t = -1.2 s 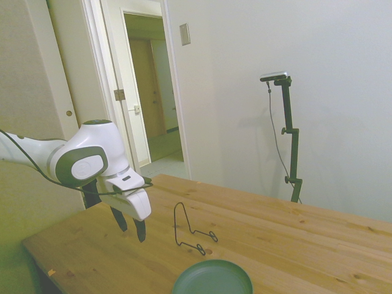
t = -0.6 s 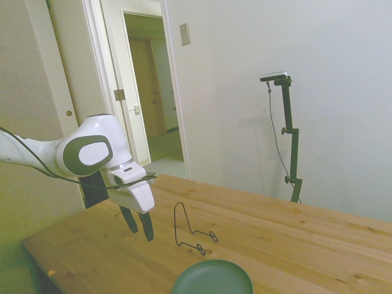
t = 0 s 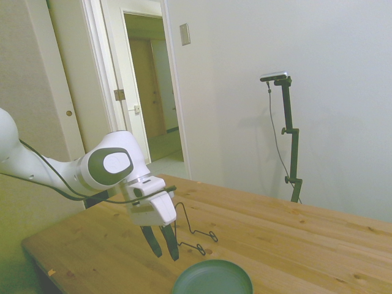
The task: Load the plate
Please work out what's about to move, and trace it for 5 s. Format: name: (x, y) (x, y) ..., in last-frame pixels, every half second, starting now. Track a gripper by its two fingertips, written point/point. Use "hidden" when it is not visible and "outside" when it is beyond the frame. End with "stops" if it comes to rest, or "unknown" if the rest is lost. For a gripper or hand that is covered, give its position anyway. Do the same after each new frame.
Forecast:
green plate: (212, 290) (212, 290) (212, 290) (212, 290) (213, 291) (211, 290) (203, 289) (178, 262) (173, 232) (174, 202) (181, 201)
gripper: (176, 258)/(161, 255) (183, 273)/(166, 269) (194, 276)/(177, 274) (195, 280)/(177, 277) (191, 283)/(181, 281) (188, 283)/(185, 282) (182, 270)/(182, 270) (159, 231)/(159, 231) (157, 192)/(156, 192) (165, 166)/(165, 166) (178, 172)/(178, 172)

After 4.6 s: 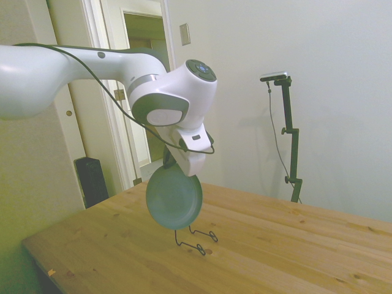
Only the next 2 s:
green plate: (174, 197) (183, 202) (187, 211) (190, 216) (190, 217)
gripper: (167, 167)/(167, 167) (179, 174)/(179, 174) (181, 183)/(181, 183) (183, 187)/(183, 187) (185, 188)/(182, 185)

